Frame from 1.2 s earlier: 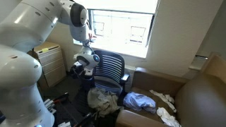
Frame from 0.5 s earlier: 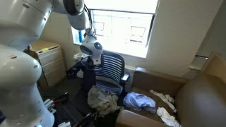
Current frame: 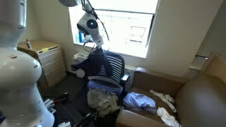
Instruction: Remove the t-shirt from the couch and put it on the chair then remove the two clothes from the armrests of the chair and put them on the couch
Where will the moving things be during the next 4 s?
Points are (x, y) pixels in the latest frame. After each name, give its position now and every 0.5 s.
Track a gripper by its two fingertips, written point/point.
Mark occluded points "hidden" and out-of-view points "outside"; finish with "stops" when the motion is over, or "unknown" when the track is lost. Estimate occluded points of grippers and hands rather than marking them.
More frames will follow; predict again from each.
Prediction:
dark navy garment: (95, 64) (104, 58) (104, 54) (122, 49) (154, 43) (180, 60) (150, 69) (156, 90) (153, 113)
gripper: (101, 47)/(101, 47) (103, 23)/(103, 23) (106, 27)/(106, 27) (130, 12)/(130, 12) outside (184, 1)/(184, 1) (170, 34)/(170, 34) (160, 47)/(160, 47) (156, 48)/(160, 46)

